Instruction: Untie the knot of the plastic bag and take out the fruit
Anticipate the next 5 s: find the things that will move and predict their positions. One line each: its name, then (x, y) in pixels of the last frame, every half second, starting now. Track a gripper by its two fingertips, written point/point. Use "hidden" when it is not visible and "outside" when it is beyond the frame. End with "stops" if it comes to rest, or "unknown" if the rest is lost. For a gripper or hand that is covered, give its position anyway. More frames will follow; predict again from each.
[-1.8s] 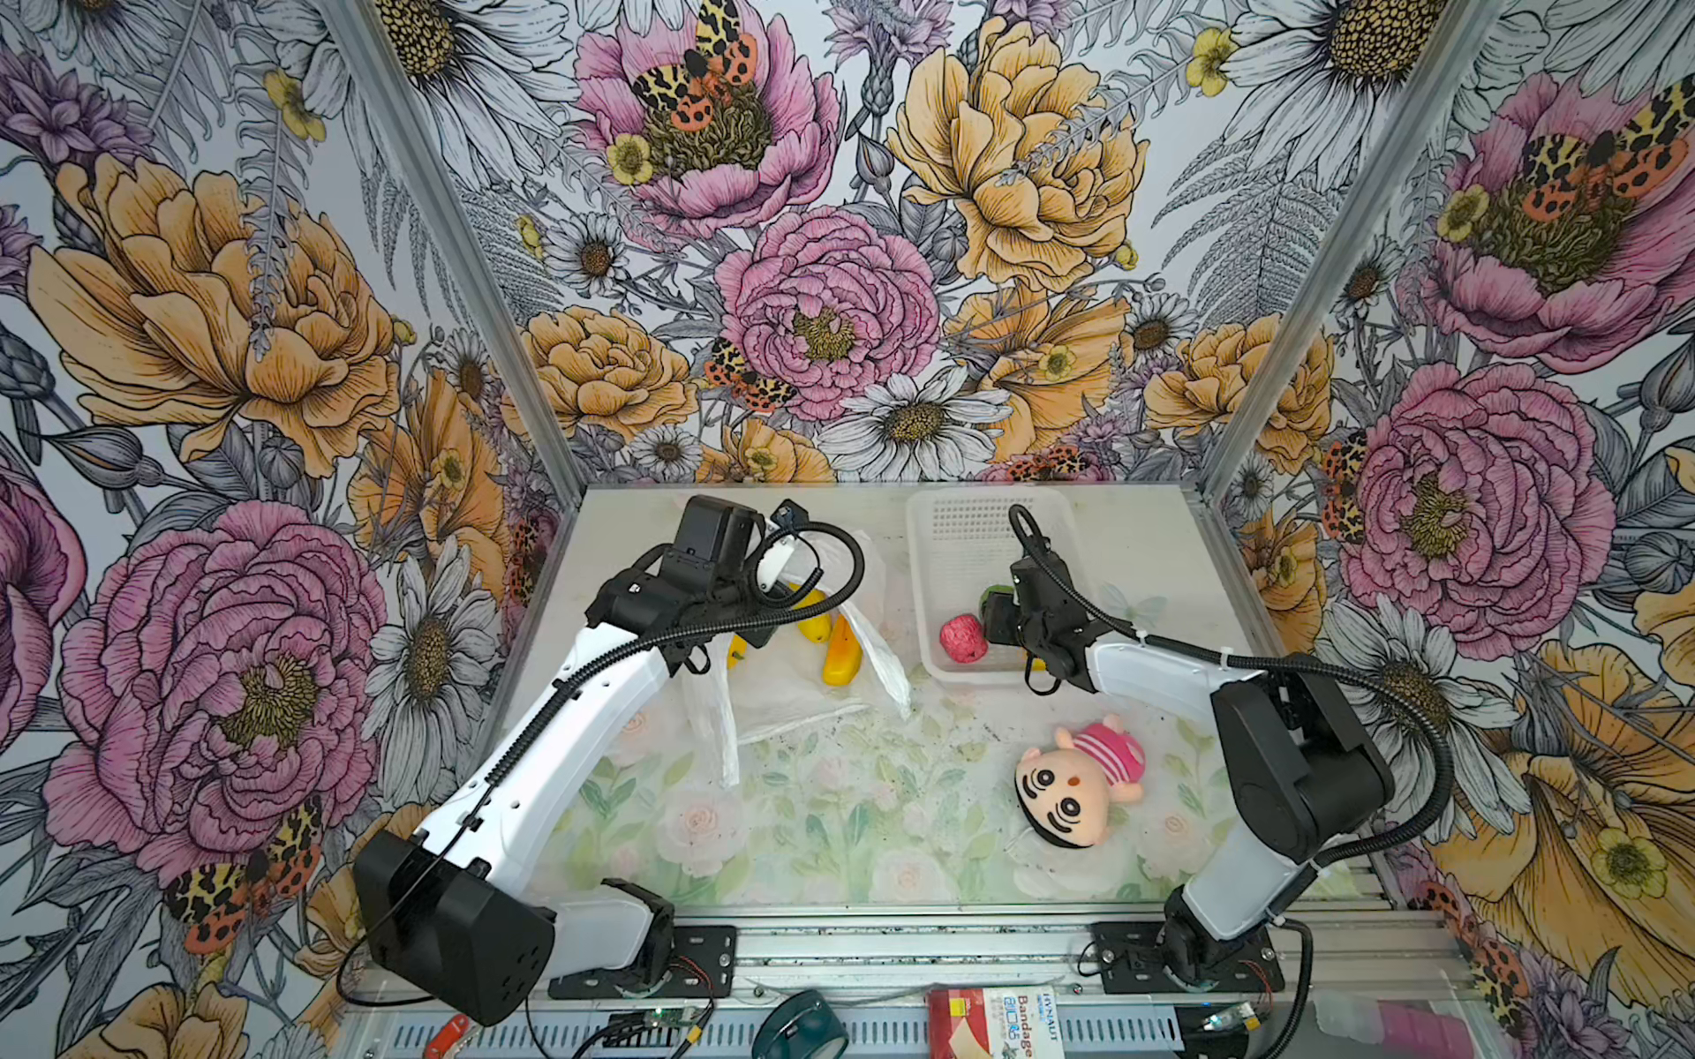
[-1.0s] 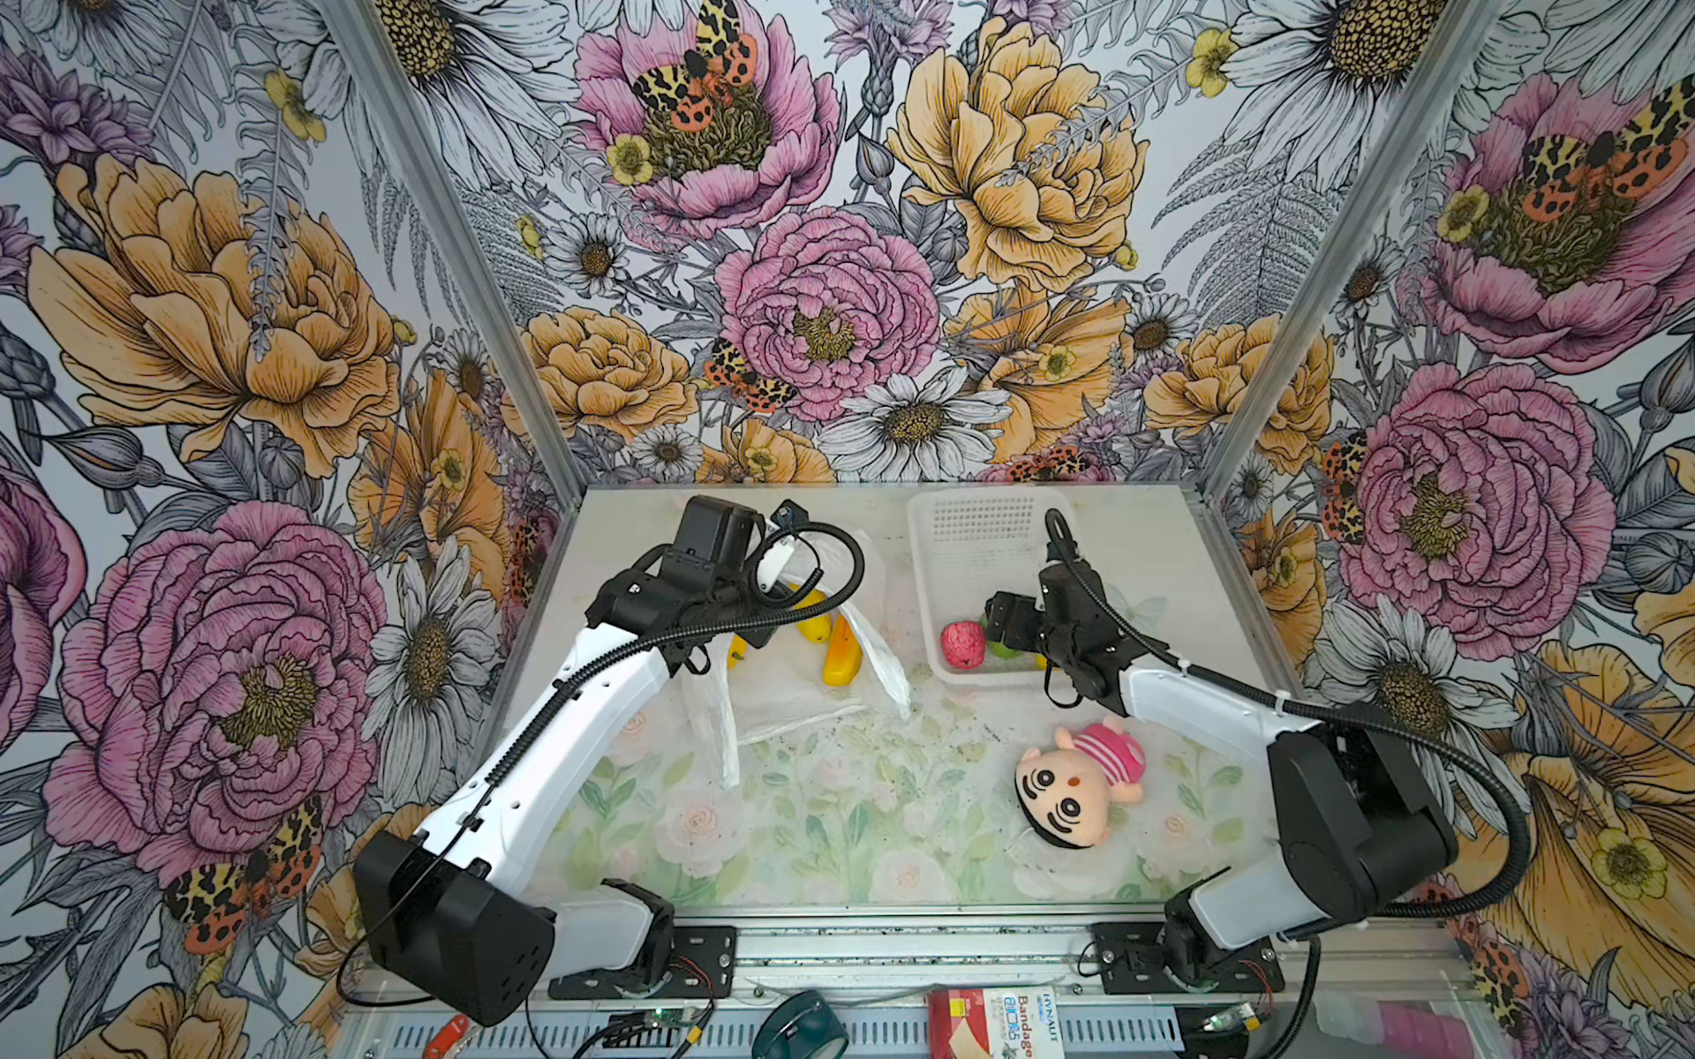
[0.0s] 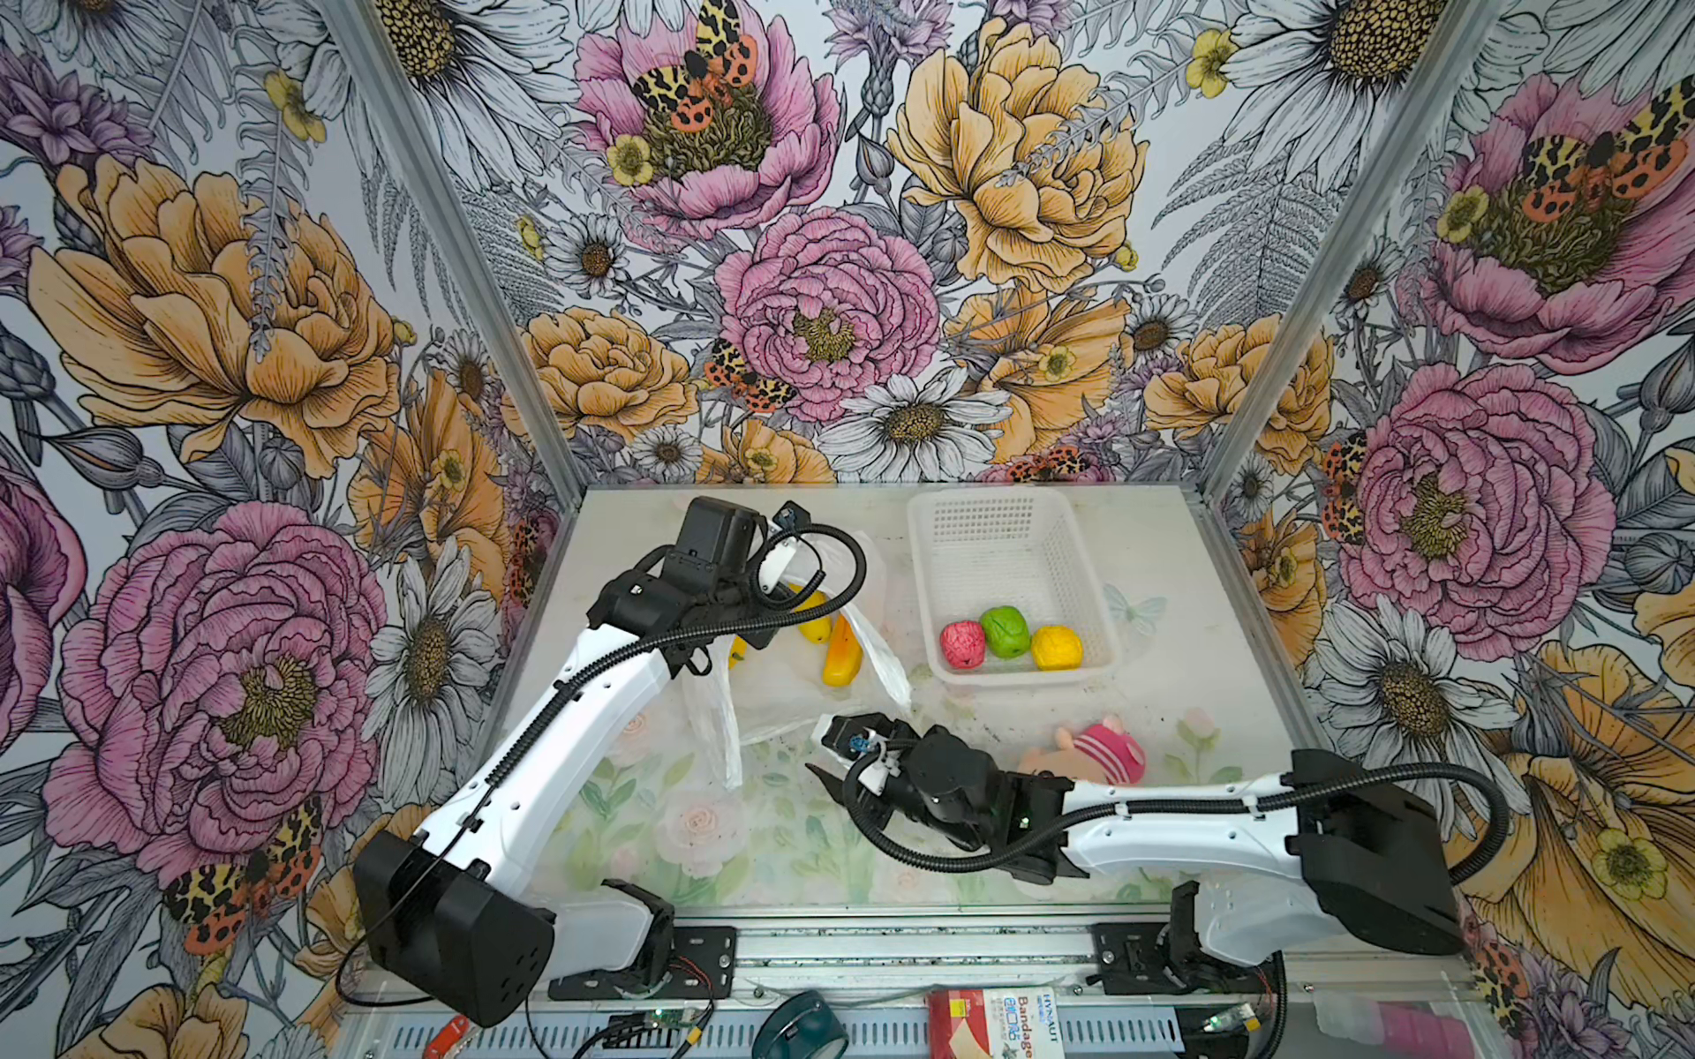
oblong orange fruit: (840, 649) (840, 649) (840, 646) hidden (826, 635) (801, 658) (840, 663) (969, 630) (1033, 594) (1018, 587) (990, 588)
robot's right gripper: (810, 762)/(834, 719) (761, 716)/(789, 684) (805, 660)/(848, 633) (815, 665)/(874, 646) (839, 656)/(864, 650) (815, 688)/(835, 677) (817, 706)/(836, 689) (960, 660)/(983, 646) (1021, 617)/(1046, 615) (1009, 601)/(1030, 604) (983, 608)/(1003, 611)

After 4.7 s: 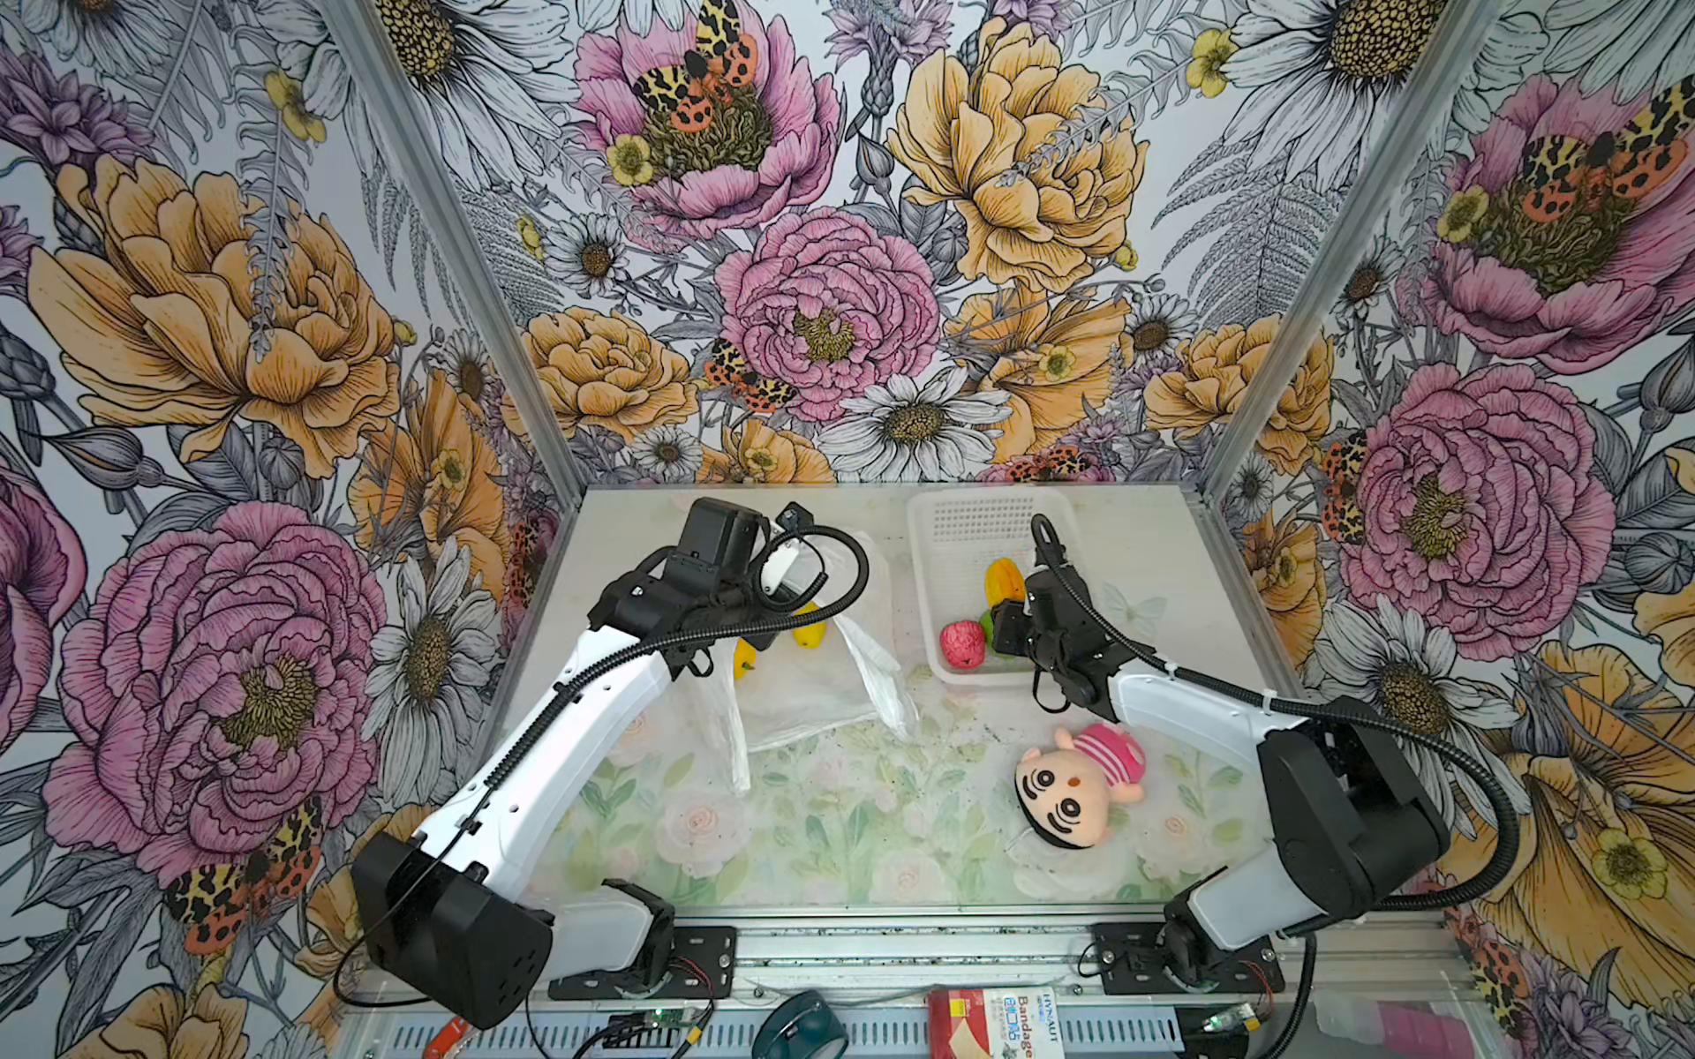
oblong orange fruit: (1004, 590) (978, 586) (953, 582) stops
robot's left gripper: (777, 593)/(777, 593) (777, 593)/(777, 593) (778, 593)/(778, 593) (778, 593)/(778, 593) (778, 593)/(778, 593) (778, 593)/(778, 593) (778, 593)/(778, 593) (778, 593)/(778, 593) (780, 594)/(780, 594) (809, 603)/(809, 603) (812, 604)/(812, 604)
robot's right gripper: (993, 611)/(1014, 614) (971, 601)/(1005, 607) (965, 598)/(1016, 608) (968, 610)/(1028, 609) (909, 704)/(949, 660) (820, 765)/(852, 710) (787, 749)/(820, 703) (761, 704)/(807, 667) (729, 694)/(785, 659) (739, 681)/(793, 650) (707, 667)/(763, 640)

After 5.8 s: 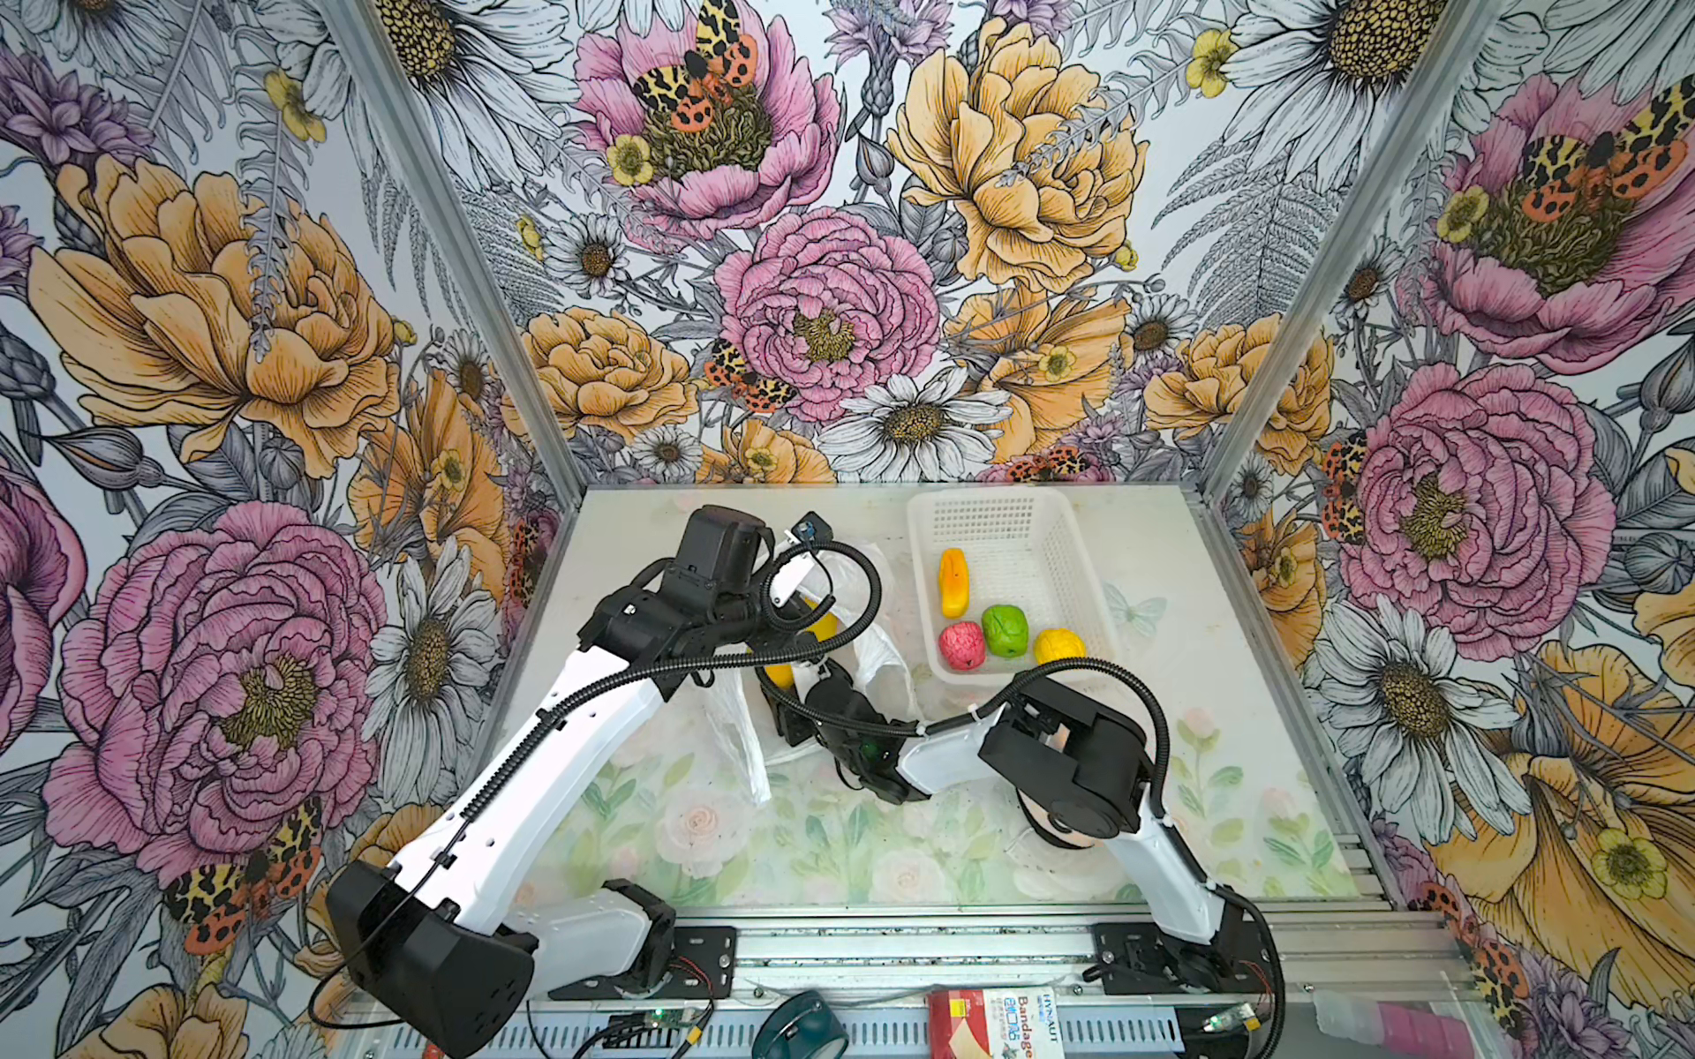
yellow lemon: (779, 672) (789, 677) (811, 693) (897, 683) (999, 638) (1045, 606) (1045, 603) (1038, 602) (1037, 605) (1038, 616) (1038, 620)
robot's right gripper: (766, 683)/(800, 665) (763, 672)/(797, 654) (776, 721)/(808, 691) (863, 714)/(893, 679) (1000, 652)/(1039, 633) (1016, 604)/(1057, 605) (1025, 608)/(1061, 617) (1013, 607)/(1047, 616) (1008, 598)/(1058, 612) (1022, 605)/(1072, 614) (957, 678)/(992, 643)

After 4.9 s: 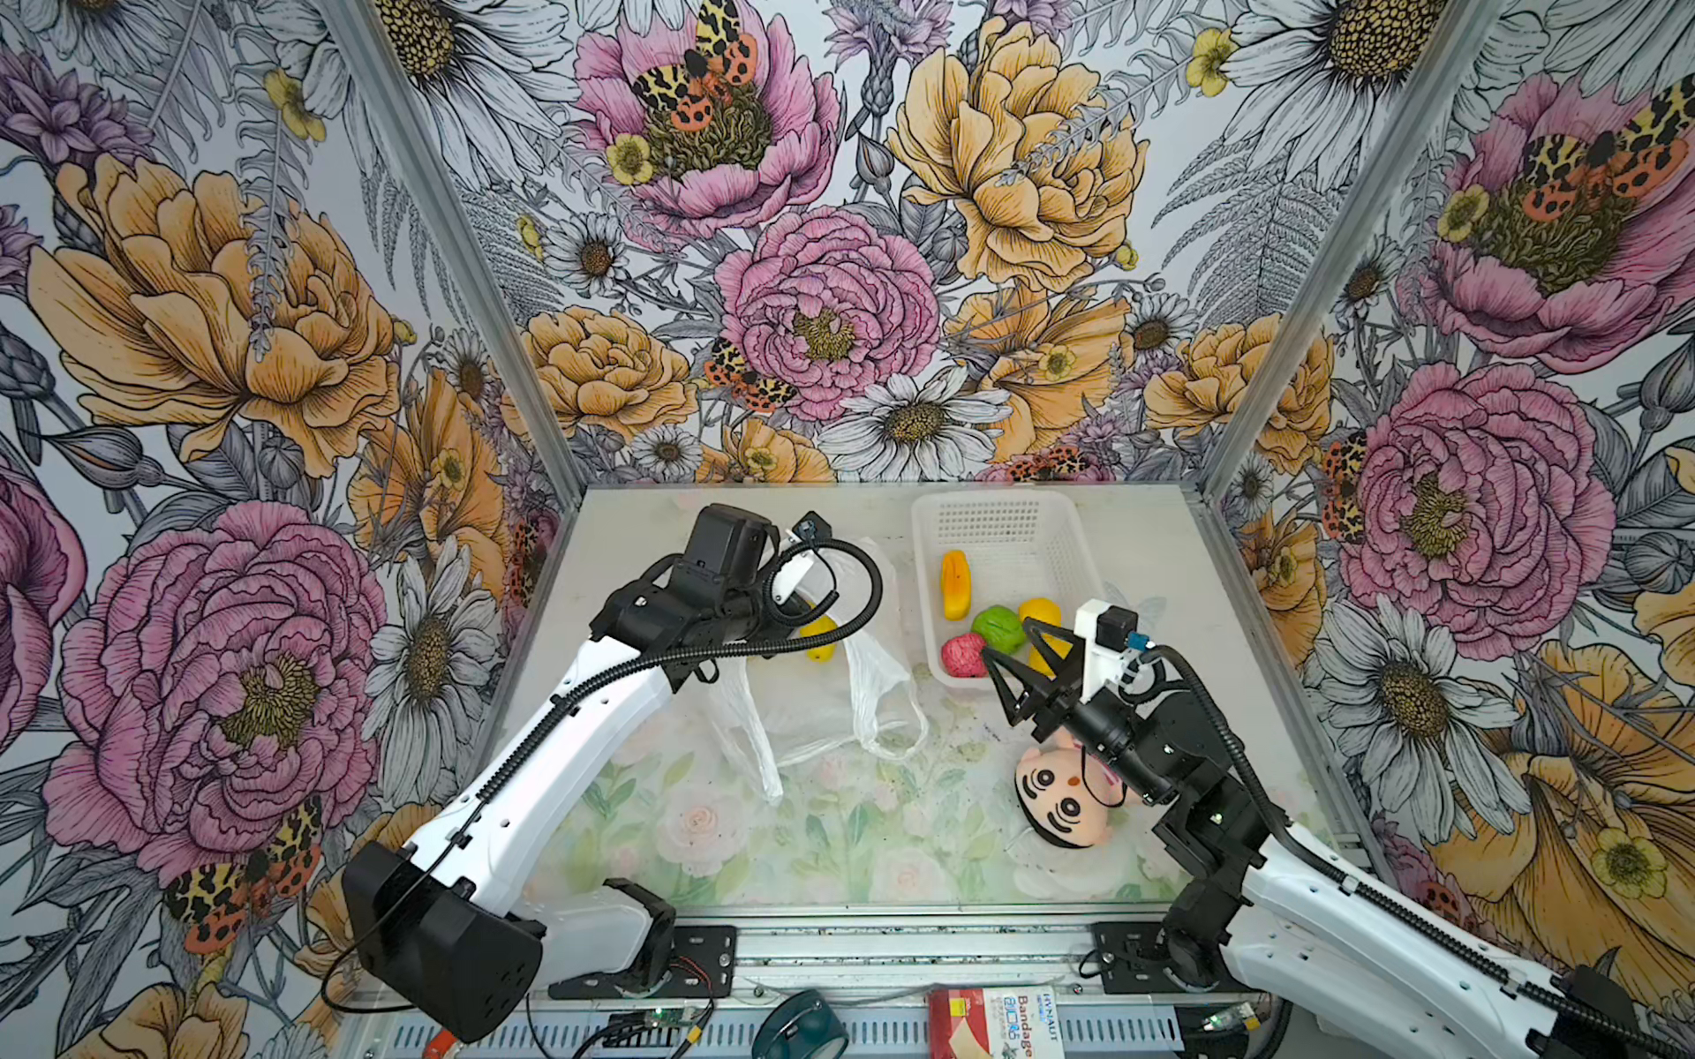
robot's left gripper: (790, 596)/(790, 596) (790, 596)/(790, 596) (791, 597)/(791, 597) (797, 597)/(797, 597) (794, 596)/(794, 596) (794, 596)/(794, 596) (794, 596)/(794, 596) (790, 593)/(790, 593) (789, 591)/(789, 591) (806, 597)/(806, 597) (820, 612)/(820, 612)
robot's right gripper: (981, 651)/(1020, 625) (841, 740)/(872, 694) (795, 711)/(818, 687) (816, 697)/(841, 678) (771, 735)/(798, 711) (784, 701)/(811, 683) (798, 720)/(816, 702) (767, 690)/(780, 681) (773, 704)/(801, 688) (801, 691)/(845, 674) (794, 660)/(854, 646)

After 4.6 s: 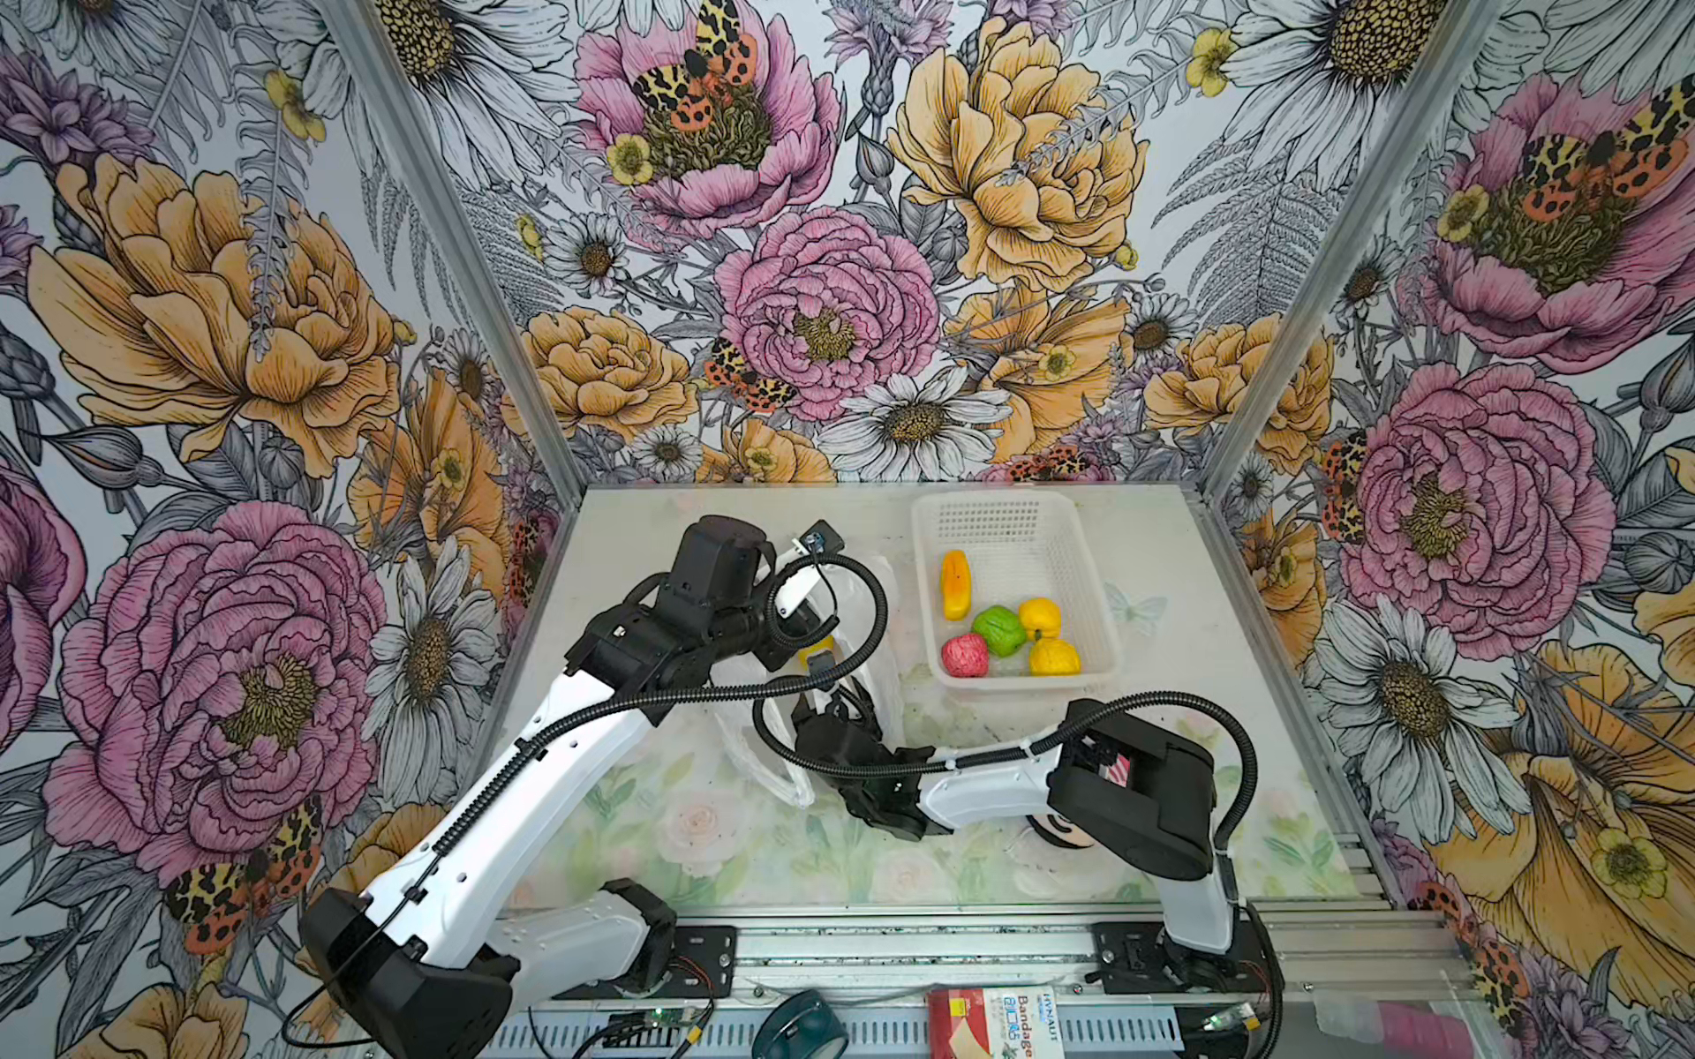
yellow banana: (816, 643) hidden hidden (810, 670) (809, 680) (808, 696) (886, 672) (965, 647) (1043, 622) (1034, 616) (1025, 609)
robot's right gripper: (804, 694)/(851, 676) (793, 656)/(853, 644) (806, 665)/(861, 657) (827, 682)/(853, 676) (814, 686)/(836, 676) (796, 718)/(814, 702) (807, 723)/(823, 706) (911, 691)/(928, 674) (1021, 630)/(1044, 626) (1040, 616)/(1059, 620) (1015, 611)/(1032, 616)

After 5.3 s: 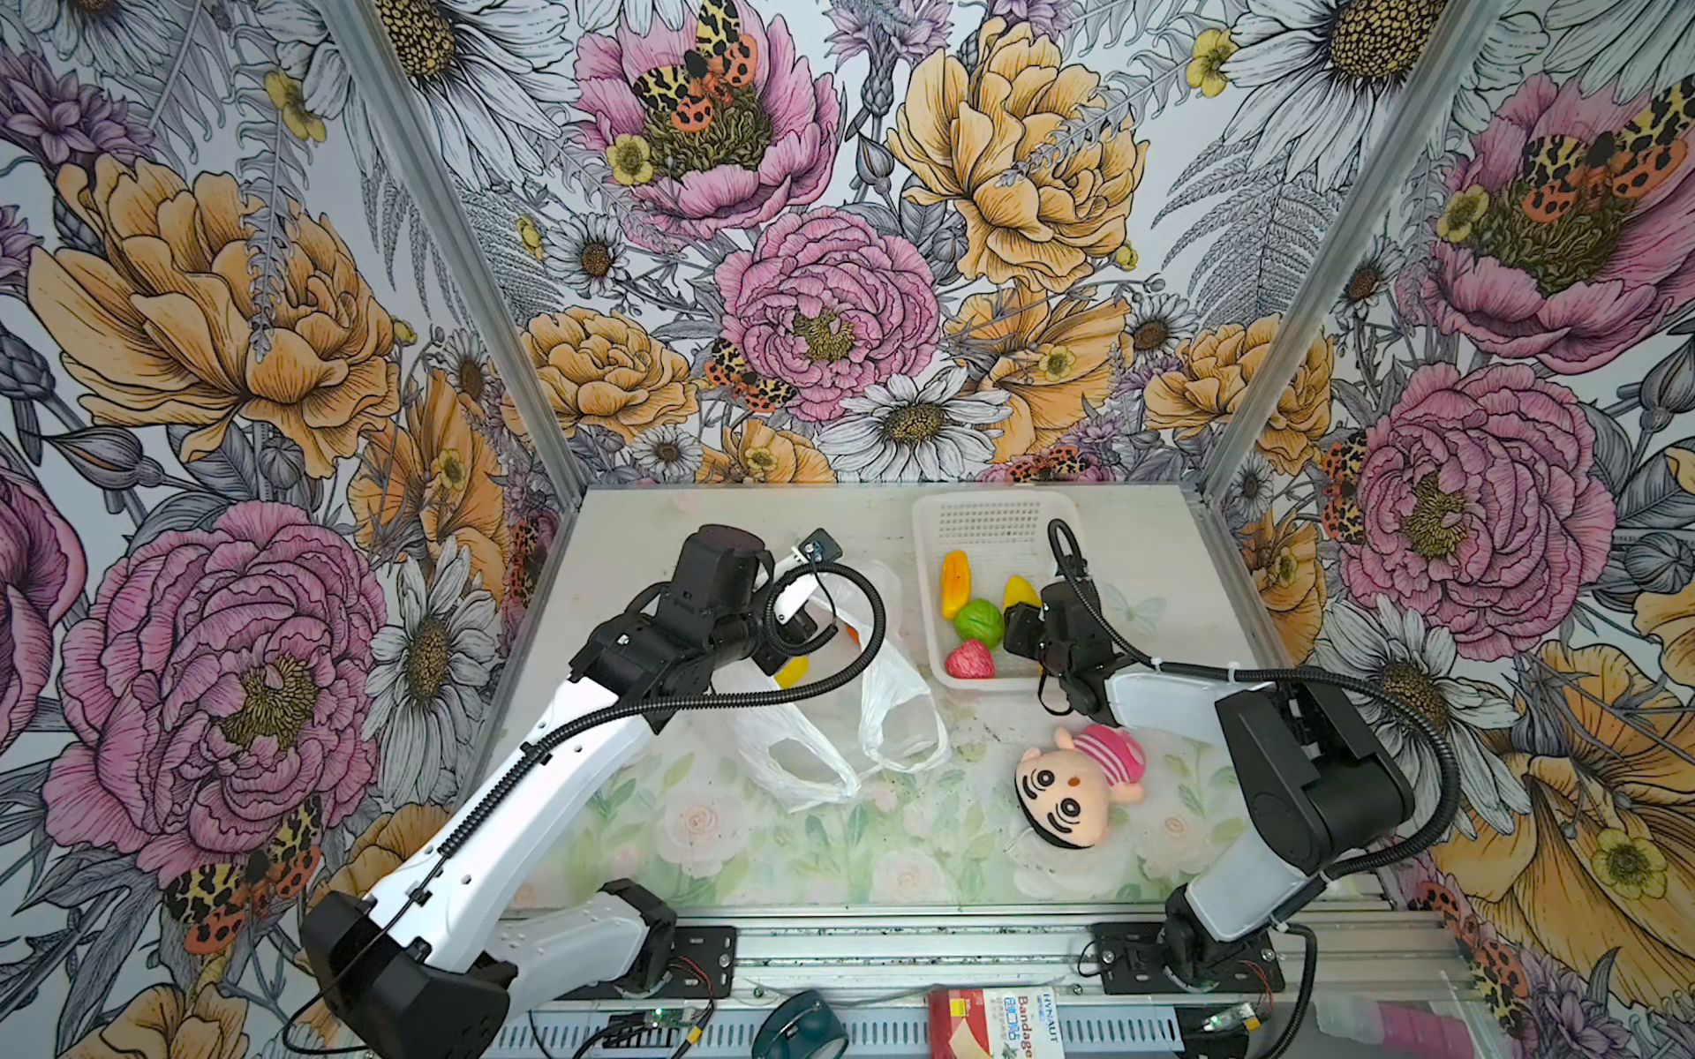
robot's right gripper: (1009, 611)/(1033, 619) (1003, 616)/(1046, 630) (991, 614)/(1038, 613) (893, 719)/(923, 680) (807, 739)/(827, 710) (784, 708)/(809, 684) (756, 691)/(806, 676) (748, 660)/(796, 672) (775, 656)/(800, 666) (761, 647)/(800, 662) (747, 639)/(775, 650)

